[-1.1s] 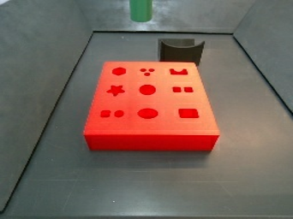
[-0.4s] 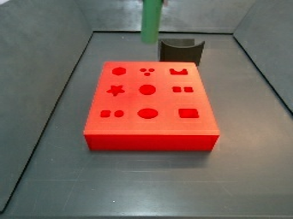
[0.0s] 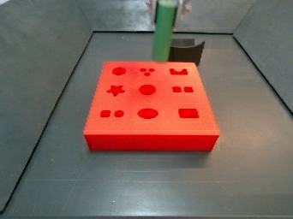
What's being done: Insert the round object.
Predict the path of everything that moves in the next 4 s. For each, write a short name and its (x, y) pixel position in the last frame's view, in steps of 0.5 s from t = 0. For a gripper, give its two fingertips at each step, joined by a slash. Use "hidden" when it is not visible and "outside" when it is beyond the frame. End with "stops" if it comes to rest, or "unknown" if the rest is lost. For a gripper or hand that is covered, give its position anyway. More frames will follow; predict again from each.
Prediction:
green cylinder: (164, 31) (157, 61) (150, 64) (150, 67) (146, 68) (150, 69) (148, 67) (147, 68) (145, 70)
gripper: (175, 27)/(155, 24) (167, 57)/(148, 54) (158, 59)/(139, 56) (160, 63)/(141, 60) (156, 65)/(137, 62) (159, 65)/(141, 61) (158, 64)/(140, 60) (157, 64)/(139, 60) (153, 68)/(136, 63)

